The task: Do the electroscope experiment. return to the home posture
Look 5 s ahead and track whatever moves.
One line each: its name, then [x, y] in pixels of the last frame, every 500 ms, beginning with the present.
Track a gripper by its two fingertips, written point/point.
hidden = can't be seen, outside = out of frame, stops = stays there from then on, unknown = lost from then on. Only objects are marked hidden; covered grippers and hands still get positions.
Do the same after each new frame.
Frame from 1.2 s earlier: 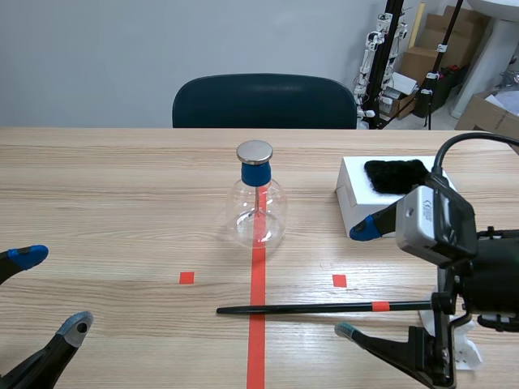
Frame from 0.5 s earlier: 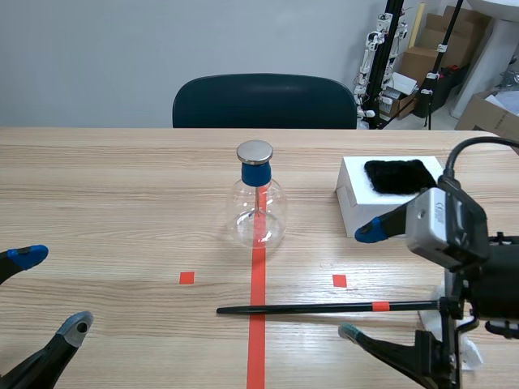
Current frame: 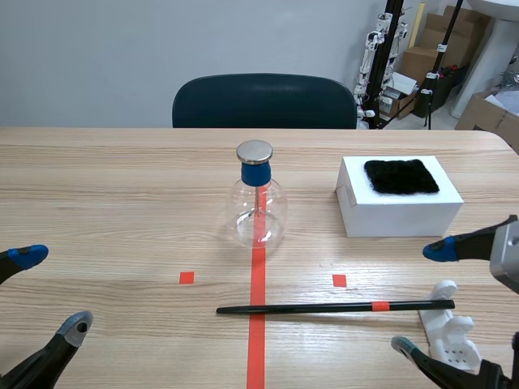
robot's left gripper: [47, 253]/[86, 316] [47, 253]/[86, 316] [47, 253]/[86, 316] outside/[24, 366] outside/[14, 347] outside/[26, 371] outside [1, 274]/outside [10, 265]/[68, 387] [27, 258]/[87, 371] [27, 258]/[87, 371]
robot's right gripper: [401, 333]/[430, 253] [437, 333]/[490, 258] [429, 343]/[494, 255] [425, 333]/[491, 245] [415, 340]/[482, 242] stops

